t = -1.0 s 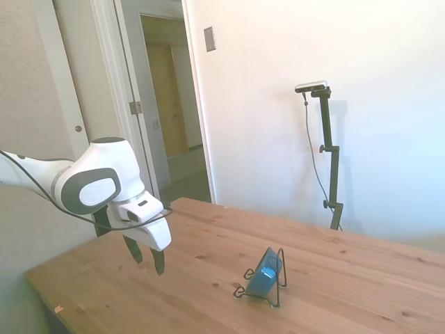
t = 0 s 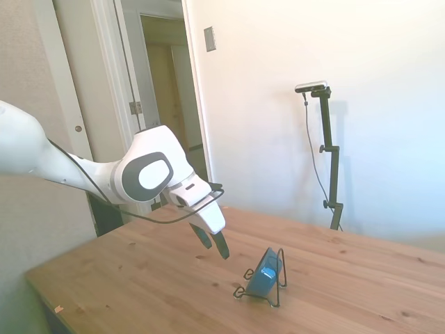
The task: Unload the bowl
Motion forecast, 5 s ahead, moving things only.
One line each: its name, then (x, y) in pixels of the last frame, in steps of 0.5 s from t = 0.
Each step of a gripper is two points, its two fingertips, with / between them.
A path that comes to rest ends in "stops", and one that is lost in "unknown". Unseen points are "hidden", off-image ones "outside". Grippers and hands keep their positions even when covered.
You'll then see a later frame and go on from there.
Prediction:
blue bowl: (265, 273) (265, 273) (265, 273) (265, 273) (265, 273) (265, 273) (265, 272) (264, 271) (264, 268) (230, 243) (210, 237)
gripper: (227, 255)/(211, 246) (245, 258)/(230, 253) (259, 265)/(245, 260) (267, 266)/(254, 262) (274, 272)/(261, 268) (276, 270)/(263, 266) (271, 270)/(264, 268) (269, 270)/(267, 270) (267, 269)/(267, 269) (239, 235)/(239, 235) (205, 243)/(205, 243)

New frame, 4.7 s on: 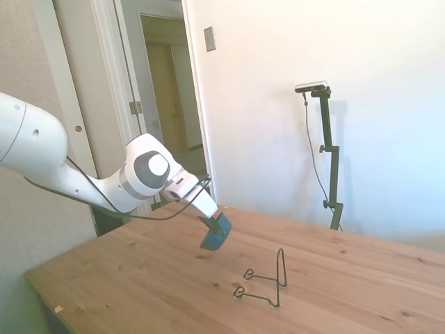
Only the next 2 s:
blue bowl: (216, 232) (205, 241) (195, 249) stops
gripper: (222, 233)/(222, 233) (197, 245)/(197, 245) (203, 257)/(203, 257) (206, 258)/(206, 258) (211, 247)/(204, 242)

